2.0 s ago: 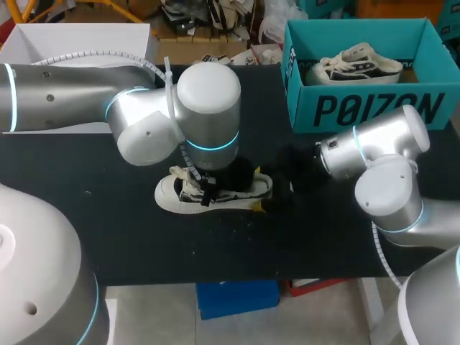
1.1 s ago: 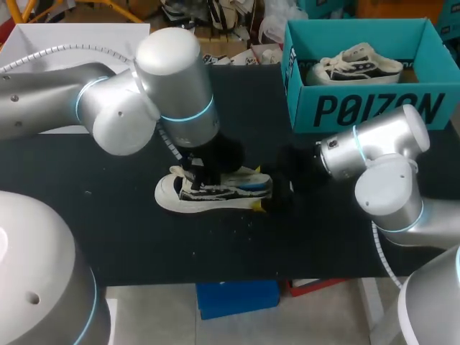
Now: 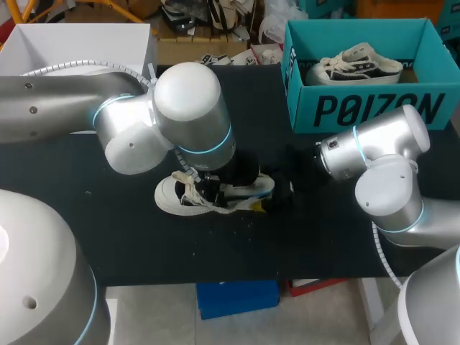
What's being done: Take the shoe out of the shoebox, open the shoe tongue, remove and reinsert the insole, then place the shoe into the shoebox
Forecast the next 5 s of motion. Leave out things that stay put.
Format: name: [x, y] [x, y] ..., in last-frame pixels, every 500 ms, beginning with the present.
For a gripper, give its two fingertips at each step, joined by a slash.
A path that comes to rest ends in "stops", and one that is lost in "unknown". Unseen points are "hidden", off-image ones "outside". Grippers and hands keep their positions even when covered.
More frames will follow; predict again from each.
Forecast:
blue and white insole: [222, 189] [222, 188] [222, 188] [222, 187] [224, 185] [229, 174] [235, 163] [240, 152] [248, 135] [254, 129] [255, 122]
robot's left gripper: [232, 176]/[225, 207] [241, 179]/[236, 199] [247, 177]/[244, 193] [248, 177]/[246, 191] [250, 183]/[249, 187] [251, 179]/[250, 182] [267, 143]/[266, 147] [256, 136]/[255, 139] [251, 118]/[250, 121] [257, 105]/[257, 108] [257, 97]/[257, 99]

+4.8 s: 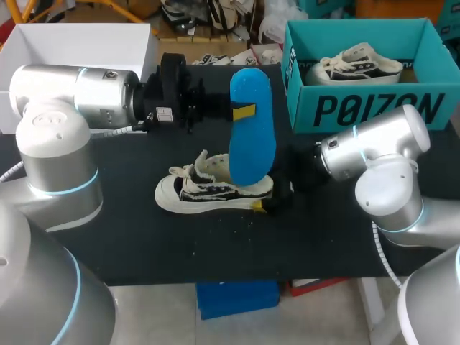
blue and white insole: [253, 128] [259, 114] [262, 114] [264, 110] [264, 110] [263, 107] [261, 103] stops
robot's left gripper: [255, 106]/[255, 108] [259, 81]/[259, 83] [262, 78]/[262, 79] [264, 75]/[263, 76] [264, 74]/[264, 76] [263, 67]/[262, 68] stops
robot's right gripper: [250, 206]/[250, 182] [250, 206]/[250, 182] [250, 206]/[250, 182] [250, 206]/[250, 182] [250, 206]/[250, 182] [250, 206]/[250, 182] [253, 212]/[251, 184] [260, 202]/[254, 174] [257, 203]/[257, 174] [252, 202]/[251, 172] [250, 202]/[246, 173]

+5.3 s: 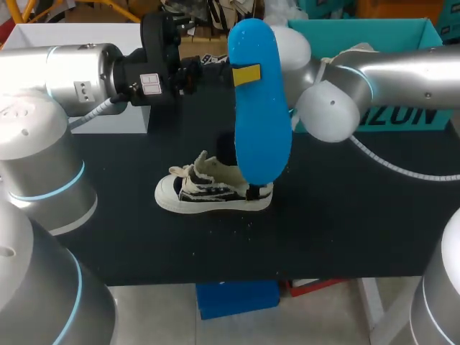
robot's right gripper: [248, 201]/[244, 172] [239, 200]/[236, 169] [244, 205]/[243, 174] [247, 208]/[246, 178] [248, 209]/[247, 180] [255, 207]/[252, 178] [262, 179]/[255, 152] [241, 174]/[234, 146] [228, 180]/[222, 153] [218, 182]/[217, 170] [220, 176]/[220, 176]

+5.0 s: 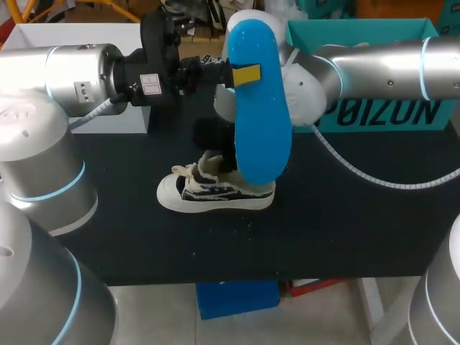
black and white canvas sneaker: [216, 185] [222, 176] [231, 147] [230, 145] [229, 147] [229, 150] stops
robot's right gripper: [220, 176]/[220, 176] [226, 168]/[226, 168] [239, 136]/[239, 136] [241, 136]/[241, 136] [244, 138]/[245, 138] [243, 149]/[243, 149] [229, 141]/[250, 146] [219, 130]/[253, 139] [226, 122]/[255, 136] [238, 112]/[260, 135] [248, 104]/[261, 130]

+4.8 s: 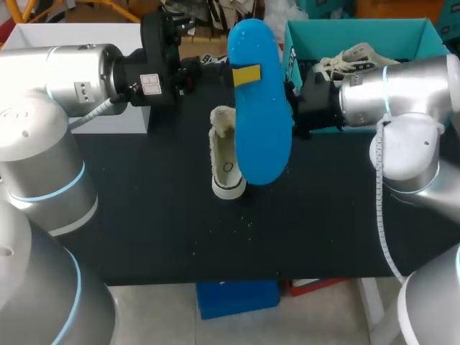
blue and white insole: [261, 103] [262, 103] [263, 123] [264, 143] [259, 173] [257, 192] [256, 206] [256, 206] [256, 189] [253, 181] [238, 178]
robot's left gripper: [260, 69]/[259, 70] [262, 73]/[262, 76] [269, 121]/[269, 125] [272, 128]/[272, 133] [269, 180]/[269, 185] [273, 204]/[272, 208] [270, 224]/[268, 227] [271, 227]/[269, 230] [269, 217]/[267, 219] [259, 211]/[257, 212] [241, 209]/[240, 210]
robot's right gripper: [244, 106]/[260, 132] [252, 102]/[260, 127] [255, 103]/[258, 128] stops

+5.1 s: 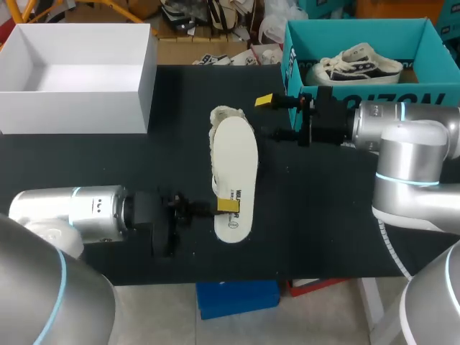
blue and white insole: [235, 178] [227, 174] [219, 171] [222, 155] [231, 144] stops
robot's left gripper: [238, 208]/[238, 209] [230, 208]/[231, 209] [222, 202]/[222, 204] [223, 181]/[223, 182] [234, 167]/[234, 168] [235, 166]/[235, 167] [235, 166]/[235, 167] [235, 166]/[235, 167] [234, 164]/[233, 169] [221, 157]/[205, 172] [222, 153]/[194, 161]
robot's right gripper: [255, 104]/[258, 129] [255, 104]/[258, 129] [255, 104]/[258, 129] [255, 104]/[258, 129] [255, 104]/[258, 129] [246, 116]/[248, 138] [236, 127]/[239, 140] [233, 133]/[235, 143] [234, 138]/[234, 139] stops

